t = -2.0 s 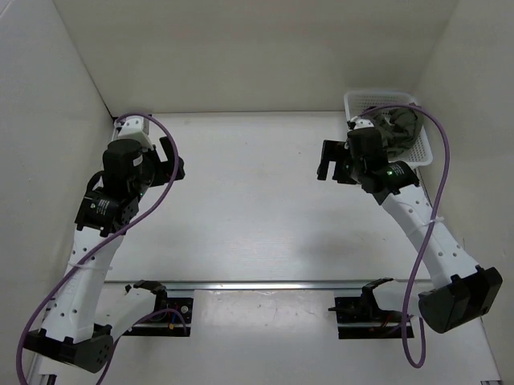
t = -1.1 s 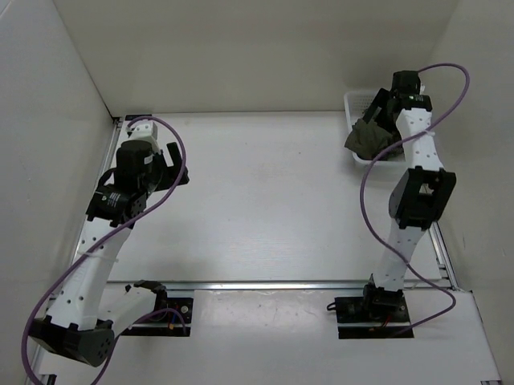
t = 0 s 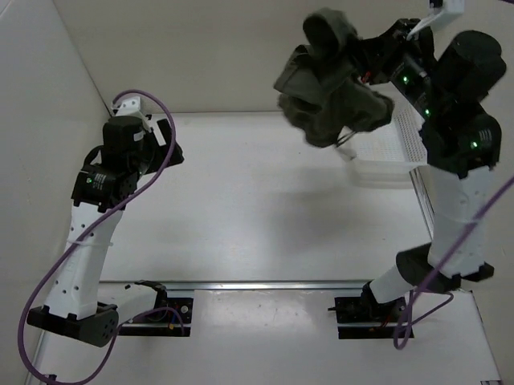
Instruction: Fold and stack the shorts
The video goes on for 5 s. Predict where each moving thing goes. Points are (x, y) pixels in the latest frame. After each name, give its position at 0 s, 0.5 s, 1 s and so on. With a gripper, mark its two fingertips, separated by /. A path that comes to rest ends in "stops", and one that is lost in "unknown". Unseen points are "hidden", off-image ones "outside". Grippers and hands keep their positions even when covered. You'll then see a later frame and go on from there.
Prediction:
dark olive shorts: (331, 87) (239, 228) (239, 228) (239, 228) (239, 228) (239, 228) (239, 213) (247, 200) (264, 203) stops
robot's left gripper: (149, 157)/(180, 149) (136, 156)/(167, 145) (185, 240)/(209, 231) (204, 252)/(225, 246) (212, 195)/(213, 195) (193, 251)/(218, 245) (214, 187)/(214, 187) (310, 159)/(319, 160) (241, 184)/(241, 184) (189, 251)/(212, 237) (192, 248)/(213, 234)
robot's right gripper: (347, 43)/(347, 43) (269, 144)/(294, 143) (291, 192)/(305, 192) (287, 201)/(306, 201) (295, 194)/(315, 195) (299, 195)/(324, 197) (302, 194)/(327, 196) (341, 182)/(366, 191) (332, 199)/(353, 204) (252, 228)/(278, 223) (259, 219)/(259, 219)

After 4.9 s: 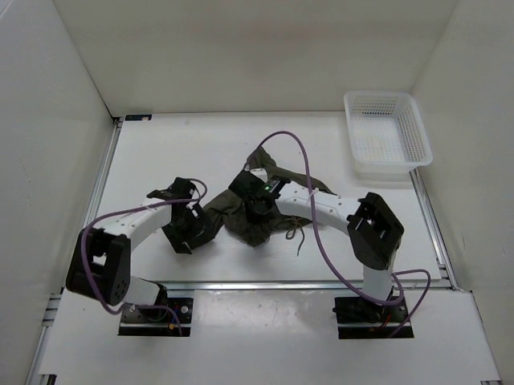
dark olive shorts: (264, 203) (260, 204) (279, 213) (284, 215) (286, 215) (288, 214) (288, 214) (288, 214) (288, 214) (291, 203) (261, 144)
robot's left gripper: (191, 251)/(212, 237) (188, 237)/(208, 223) (181, 209)/(202, 195) (215, 255)/(240, 250) (226, 254)/(251, 250) (230, 254)/(255, 251) (243, 249)/(253, 248) (238, 252)/(264, 250) (245, 262)/(261, 262) (242, 231)/(242, 231) (193, 118)/(193, 118)
robot's right gripper: (256, 222)/(256, 222) (287, 202)/(287, 202) (325, 205)/(325, 205) (328, 203)/(328, 203) (336, 200)/(336, 200) (336, 199)/(336, 199) (336, 198)/(336, 198) (335, 198)/(335, 198) (335, 197)/(335, 197) (335, 191)/(335, 191) (329, 110)/(329, 110)

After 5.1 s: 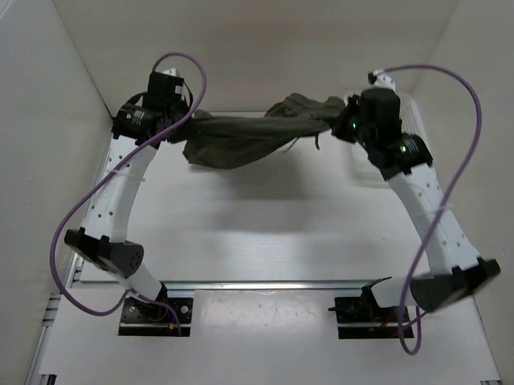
dark olive shorts: (255, 133) (266, 192) (267, 193) (268, 192) (268, 192) (254, 166) (275, 165) (270, 200) (268, 207) (260, 193) (252, 168)
robot's left gripper: (192, 134)/(193, 134) (195, 208)/(211, 204) (188, 260)/(212, 247) (207, 240)/(208, 239) (208, 234)/(209, 234) (198, 169)/(199, 168) (149, 119)/(149, 119) (141, 137)/(141, 137) (187, 152)/(188, 152) (177, 140)/(177, 140) (177, 148)/(178, 148)
robot's right gripper: (333, 123)/(333, 123) (335, 210)/(341, 213) (338, 231)/(345, 235) (319, 225)/(337, 235) (320, 222)/(329, 227) (328, 159)/(328, 159) (380, 118)/(380, 118) (391, 142)/(391, 142) (317, 158)/(317, 158) (298, 130)/(298, 130) (293, 130)/(293, 130)

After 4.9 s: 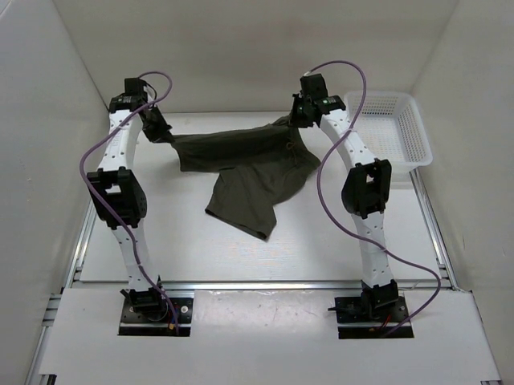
dark olive shorts: (250, 167) (264, 176) (273, 183) (267, 175) (261, 167) (255, 164) (262, 172) (270, 180) (275, 186) stops
robot's left gripper: (173, 141)/(173, 141) (220, 163)/(221, 163) (253, 209)/(253, 209) (245, 222)/(246, 222) (214, 177)/(215, 177) (180, 126)/(181, 126) (191, 137)/(191, 137) (241, 200)/(241, 199) (248, 225)/(249, 225) (246, 238)/(271, 241) (252, 242)/(274, 245)
robot's right gripper: (291, 125)/(291, 125) (314, 134)/(314, 134) (327, 152)/(327, 152) (331, 162)/(331, 162) (324, 136)/(324, 136) (300, 115)/(300, 115) (303, 126)/(303, 126) (326, 152)/(326, 152) (329, 164)/(330, 164) (316, 158)/(332, 163) (315, 160)/(338, 168)

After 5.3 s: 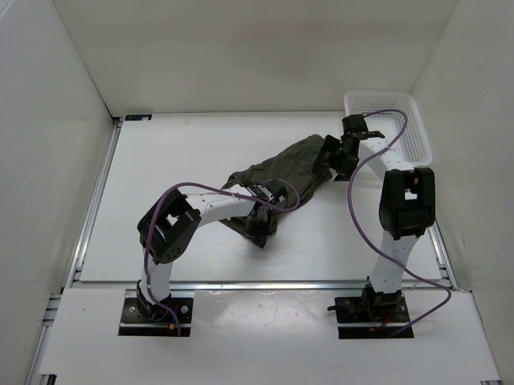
dark olive shorts: (277, 188) (267, 185) (260, 183) (257, 182) (247, 145) (242, 168) (243, 205) (243, 205) (241, 205) stops
robot's left gripper: (259, 244)/(260, 244) (243, 233)/(244, 233) (221, 219)/(222, 219) (219, 221)/(220, 221) (198, 167)/(199, 167) (183, 180)/(184, 179) (184, 213)/(185, 213) stops
robot's right gripper: (314, 168)/(333, 179) (306, 174)/(318, 182) (299, 176)/(320, 188) (295, 181)/(307, 192) (297, 141)/(298, 142) (303, 146)/(305, 147) (325, 180)/(334, 185) (303, 204)/(320, 213) (299, 198)/(299, 198) (284, 198)/(284, 198) (291, 215)/(298, 217)

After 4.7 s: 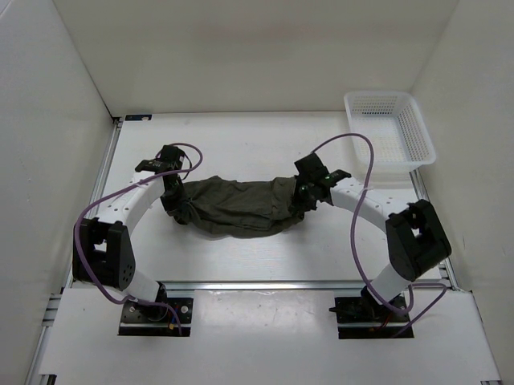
dark olive shorts: (239, 206) (239, 207) (239, 207) (240, 207) (251, 202) (260, 192) (250, 153) (255, 194) (258, 211) stops
robot's left gripper: (182, 213)/(183, 213) (181, 213)/(182, 213) (181, 213)/(182, 213) (181, 214)/(182, 213) (182, 214)/(183, 214) (191, 201)/(192, 201) (168, 129)/(169, 129) (152, 223)/(173, 209) (176, 203)/(178, 202) (187, 210)/(199, 205) (197, 204)/(197, 204)
robot's right gripper: (290, 209)/(290, 209) (286, 208)/(309, 215) (292, 223)/(310, 238) (288, 215)/(299, 228) (315, 206)/(315, 206) (330, 198)/(331, 199) (323, 120)/(323, 121) (322, 203)/(338, 215) (336, 190)/(350, 198) (330, 198)/(347, 205) (323, 204)/(336, 209)

